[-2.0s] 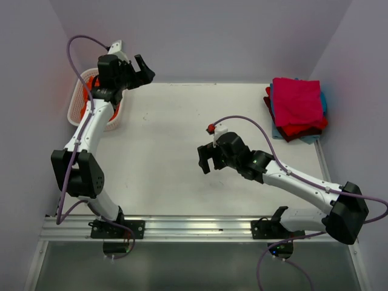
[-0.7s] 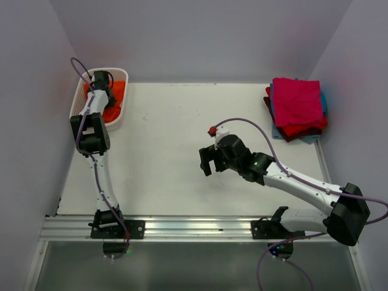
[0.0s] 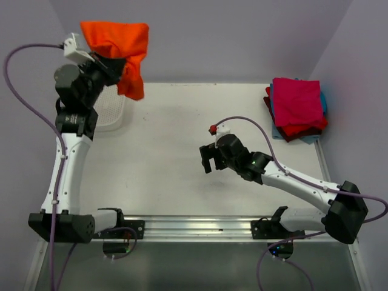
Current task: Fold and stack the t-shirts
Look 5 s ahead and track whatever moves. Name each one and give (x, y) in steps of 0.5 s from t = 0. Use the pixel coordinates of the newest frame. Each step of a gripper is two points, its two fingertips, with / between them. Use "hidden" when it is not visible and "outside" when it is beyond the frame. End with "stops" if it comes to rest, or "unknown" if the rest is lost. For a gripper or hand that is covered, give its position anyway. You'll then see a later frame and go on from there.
orange t-shirt: (120, 55) (195, 148) (195, 149) (195, 149) (200, 148) (203, 146) (203, 145) (203, 145) (182, 152) (185, 167) (185, 167)
robot's left gripper: (123, 59)/(123, 59) (173, 163)/(187, 161) (149, 130)/(167, 127) (143, 145)/(161, 140) (130, 145)/(148, 139) (127, 149)/(145, 142) (125, 150)/(143, 143) (119, 150)/(136, 143) (119, 151)/(136, 143) (138, 152)/(157, 146) (131, 150)/(148, 142)
robot's right gripper: (203, 162)/(222, 154) (224, 144)/(247, 140) (190, 156)/(209, 147) (166, 165)/(179, 155) (182, 157)/(184, 156) (184, 158)/(190, 153) (187, 158)/(190, 155) (189, 157)/(189, 157) (190, 130)/(190, 130) (242, 124)/(246, 124) (198, 151)/(209, 147)

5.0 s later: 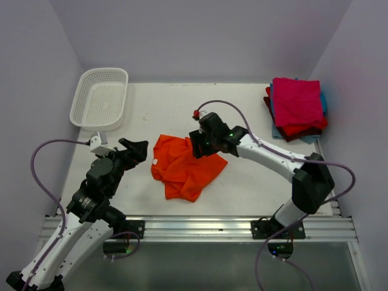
orange t-shirt: (185, 167) (184, 167) (181, 166) (183, 163) (194, 164) (199, 163) (199, 162) (195, 162) (181, 161) stops
robot's left gripper: (130, 149)/(146, 141) (123, 151)/(140, 142) (123, 152)/(140, 142) (139, 156)/(158, 149) (162, 158)/(179, 157) (171, 166)/(174, 167) (173, 163)/(173, 163) (167, 137)/(167, 137) (145, 115)/(145, 115) (147, 119)/(147, 119) (146, 120)/(146, 120)
robot's right gripper: (194, 154)/(206, 150) (173, 171)/(181, 166) (180, 168)/(180, 168) (203, 135)/(203, 135) (231, 152)/(231, 152) (234, 150)/(234, 150) (237, 153)/(237, 153) (242, 156)/(242, 156) (250, 158)/(267, 162) (222, 155)/(233, 155) (210, 168)/(218, 166)

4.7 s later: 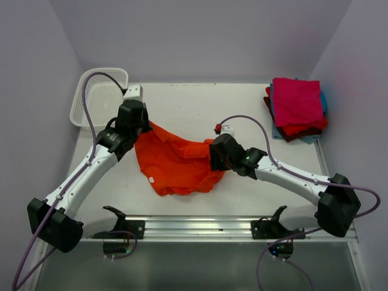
orange t-shirt: (179, 162) (179, 162) (179, 163) (179, 163) (179, 163) (179, 163) (179, 162) (181, 158) (185, 149) (229, 179) (252, 197)
robot's left gripper: (146, 119)/(146, 119) (146, 120)/(146, 120) (146, 123)/(146, 123) (146, 124)/(146, 124) (146, 124)/(146, 124) (145, 125)/(145, 125) (145, 124)/(145, 124) (137, 116)/(137, 116) (92, 114)/(92, 114) (37, 170)/(38, 170) (135, 139)/(136, 139)
robot's right gripper: (211, 163)/(221, 162) (210, 170)/(219, 168) (205, 168)/(214, 166) (206, 162)/(214, 160) (196, 154)/(205, 151) (200, 159)/(212, 155) (207, 160)/(207, 160) (224, 134)/(224, 134) (273, 129)/(273, 129) (319, 140)/(319, 139) (263, 139)/(263, 139)

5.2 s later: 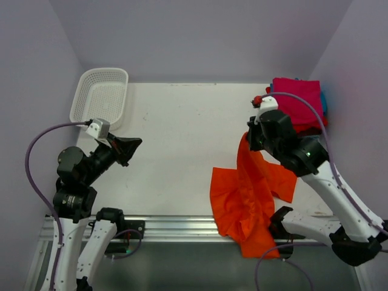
orange t-shirt: (250, 197) (249, 193) (244, 175) (244, 169) (244, 169) (244, 169) (244, 170) (241, 168) (219, 154) (185, 145) (215, 167)
robot's left gripper: (141, 138)/(141, 138) (183, 143)/(183, 143) (218, 185)/(218, 185) (216, 196)/(217, 197) (213, 193)/(226, 202) (217, 198)/(230, 206) (217, 205)/(220, 207) (217, 194)/(217, 194) (158, 132)/(158, 132) (136, 130)/(136, 130) (152, 113)/(152, 114)
robot's right gripper: (248, 135)/(248, 135) (234, 124)/(234, 124) (242, 109)/(243, 109) (246, 105)/(246, 105) (244, 105)/(245, 105) (244, 108)/(244, 108) (244, 109)/(244, 109) (245, 109)/(245, 109) (250, 100)/(250, 100) (255, 130)/(255, 130) (278, 129)/(278, 129)

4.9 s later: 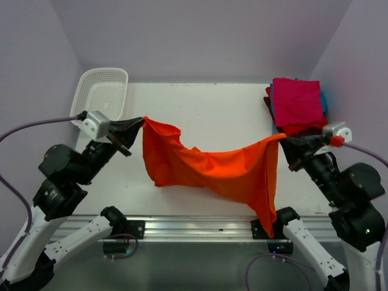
orange t-shirt: (215, 170) (212, 147) (202, 147) (198, 157) (197, 177) (195, 170) (200, 150) (201, 147) (201, 146) (200, 142) (187, 137)
robot's left gripper: (144, 117)/(144, 117) (165, 85)/(165, 85) (120, 72)/(120, 72) (74, 91)/(74, 91) (132, 107)/(132, 107) (137, 114)/(137, 114) (134, 96)/(153, 97) (167, 109)/(169, 109) (164, 141)/(164, 141) (162, 140)/(162, 140) (147, 129)/(148, 129)
robot's right gripper: (280, 134)/(280, 134) (264, 100)/(264, 100) (271, 84)/(271, 84) (324, 86)/(324, 86) (257, 121)/(257, 121) (243, 119)/(243, 119) (244, 93)/(263, 95) (249, 104)/(254, 105) (246, 129)/(246, 129) (247, 127)/(247, 127) (250, 135)/(250, 135)

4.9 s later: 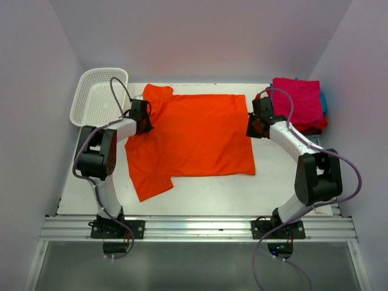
orange t-shirt: (187, 137) (187, 137) (187, 137) (187, 137) (187, 137) (188, 135) (189, 134) (190, 133) (190, 133) (190, 131) (190, 127)
robot's left gripper: (148, 129)/(148, 129) (150, 132)/(171, 133) (138, 174)/(153, 177) (140, 199)/(157, 203) (142, 199)/(152, 201) (149, 194)/(149, 194) (151, 172)/(151, 172) (150, 175)/(150, 175) (150, 177)/(150, 177) (147, 168)/(147, 168) (148, 144)/(148, 144)
robot's right gripper: (250, 135)/(250, 135) (246, 135)/(252, 136) (241, 141)/(247, 141) (238, 146)/(245, 146) (240, 145)/(242, 145) (248, 150)/(249, 150) (250, 162)/(262, 166) (251, 172)/(258, 175) (252, 171)/(252, 171) (255, 153)/(255, 153) (251, 143)/(251, 143)

